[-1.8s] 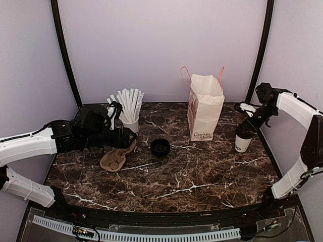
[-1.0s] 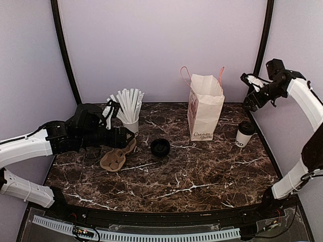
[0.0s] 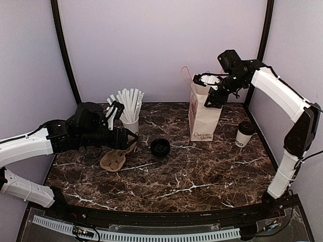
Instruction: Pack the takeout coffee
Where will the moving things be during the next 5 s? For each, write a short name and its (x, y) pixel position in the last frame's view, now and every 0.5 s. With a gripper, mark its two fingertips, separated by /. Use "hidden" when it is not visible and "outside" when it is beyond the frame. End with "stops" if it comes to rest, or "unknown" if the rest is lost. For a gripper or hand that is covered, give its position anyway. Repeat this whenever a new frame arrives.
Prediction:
paper bag with orange handles: (205, 107) (206, 108) (206, 111) (206, 111) (207, 111) (205, 117) (202, 124) (200, 130) (200, 130) (200, 133) (199, 141)
robot's left gripper: (125, 135)/(137, 138) (125, 142)/(137, 145) (126, 140)/(138, 143) (129, 142)/(141, 145) (127, 140)/(138, 143) (128, 142)/(140, 146) (134, 143)/(146, 147) (137, 123)/(148, 129) (136, 121)/(147, 127) (139, 110)/(149, 117) (150, 96)/(158, 106)
robot's right gripper: (206, 106)/(210, 94) (202, 103)/(202, 101) (213, 120)/(213, 120) (207, 110)/(209, 94) (201, 106)/(201, 102) (216, 128)/(215, 128) (236, 142)/(232, 132) (237, 111)/(238, 96) (221, 105)/(225, 95) (216, 107)/(216, 106) (215, 118)/(215, 118)

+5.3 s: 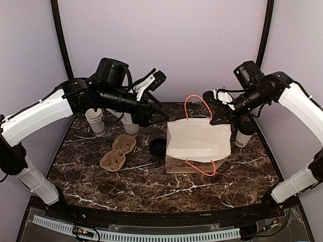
paper bag with orange handles: (198, 146) (187, 153) (177, 151) (176, 155) (176, 157) (176, 157) (174, 156) (169, 155) (164, 147) (165, 145) (170, 157)
robot's left gripper: (162, 107)/(168, 118) (171, 115)/(175, 125) (171, 123)/(173, 130) (169, 126)/(171, 130) (166, 128)/(167, 131) (166, 129)/(166, 130) (162, 130)/(163, 131) (155, 129)/(156, 130) (152, 127)/(152, 128) (151, 128)/(151, 129) (157, 133)/(158, 134)
robot's right gripper: (211, 123)/(211, 123) (198, 126)/(198, 126) (192, 126)/(192, 125) (189, 130)/(189, 129) (188, 130)/(188, 130) (189, 133)/(188, 125) (211, 117)/(212, 105) (224, 114)/(229, 104) (238, 108)/(247, 101) (241, 113)/(250, 107) (241, 116)/(251, 110)

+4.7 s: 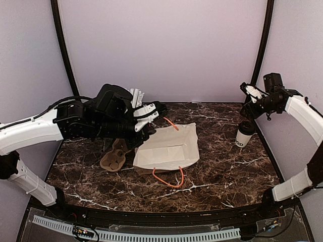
paper bag with orange handles: (168, 149) (171, 162) (174, 168) (176, 170) (176, 170) (176, 169) (176, 169) (175, 168) (174, 162) (185, 155) (187, 163)
robot's left gripper: (154, 130)/(154, 131) (160, 138)/(160, 139) (164, 150)/(165, 151) (164, 149)/(165, 151) (164, 149)/(165, 150) (164, 149)/(164, 150) (164, 149)/(164, 150) (164, 149)/(164, 150) (165, 146)/(166, 147) (171, 125)/(172, 125) (175, 134)/(176, 136)
robot's right gripper: (241, 113)/(250, 107) (242, 119)/(251, 113) (244, 122)/(254, 116) (246, 129)/(256, 124) (243, 128)/(254, 123) (242, 128)/(253, 123) (242, 129)/(253, 125) (242, 129)/(252, 125) (241, 130)/(254, 124) (244, 119)/(258, 113) (241, 120)/(254, 115)

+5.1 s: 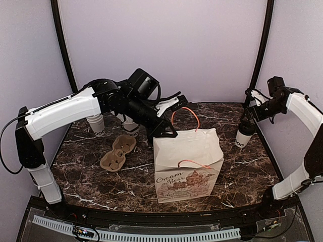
brown cardboard cup carrier: (118, 153) (118, 153) (118, 153) (118, 153) (118, 153) (118, 153) (118, 153) (118, 153) (118, 153) (116, 134) (132, 90)
robot's left gripper: (175, 133)/(176, 135) (144, 114)/(152, 126) (117, 139)/(122, 141) (120, 146)/(125, 147) (119, 148)/(124, 150) (114, 148)/(121, 151) (115, 151)/(120, 153) (116, 152)/(119, 153) (116, 152)/(118, 153) (113, 134)/(115, 135) (126, 84)/(127, 85)
robot's right gripper: (241, 120)/(254, 115) (239, 119)/(252, 115) (232, 122)/(242, 117) (231, 126)/(240, 118) (231, 127)/(239, 119) stops

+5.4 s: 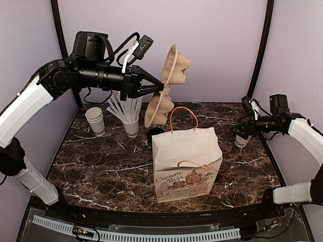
paper bag with orange handles: (186, 163) (186, 163) (186, 163) (184, 165) (181, 167) (179, 168) (178, 167) (177, 168) (176, 169) (175, 170) (173, 173)
brown cardboard cup carrier: (167, 87) (201, 121) (194, 131) (188, 139) (183, 147) (181, 150) (180, 151) (179, 151) (176, 153) (173, 155) (171, 160)
robot's left gripper: (162, 86)/(163, 87) (196, 118)/(196, 121) (191, 131)/(192, 134) (186, 143)/(186, 146) (181, 152)/(182, 155) (180, 146)/(181, 149) (179, 147)/(179, 150) (177, 149)/(177, 152) (174, 149)/(175, 153) (172, 150)/(172, 153) (169, 155)/(170, 158)
robot's right gripper: (231, 129)/(238, 121) (231, 130)/(238, 121) (231, 130)/(238, 121) (230, 131)/(237, 122) (230, 134)/(236, 124) (225, 118)/(226, 107) (209, 128)/(211, 119) (202, 135)/(204, 126) (201, 140)/(206, 131) (204, 141)/(208, 129) (211, 142)/(212, 128)

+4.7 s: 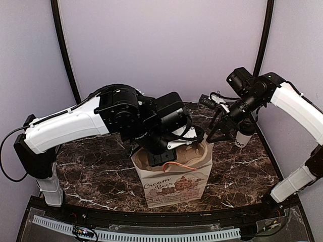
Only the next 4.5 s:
brown cardboard cup carrier: (172, 156) (170, 163) (172, 173) hidden hidden hidden hidden hidden hidden hidden
robot's left gripper: (170, 153)/(170, 156) (169, 161)/(169, 165) (171, 174)/(172, 177) (169, 179)/(170, 182) (170, 186)/(170, 189) (168, 192)/(168, 194) (166, 184)/(168, 194) (170, 170)/(173, 182) (173, 135)/(179, 150) (133, 111)/(141, 125)
robot's right gripper: (208, 141)/(210, 128) (210, 142)/(212, 127) (215, 134)/(214, 117) (214, 133)/(214, 115) (213, 135)/(214, 117) (213, 137)/(214, 119) (213, 137)/(214, 119) (213, 137)/(213, 118) (216, 137)/(216, 120) (226, 140)/(214, 117)

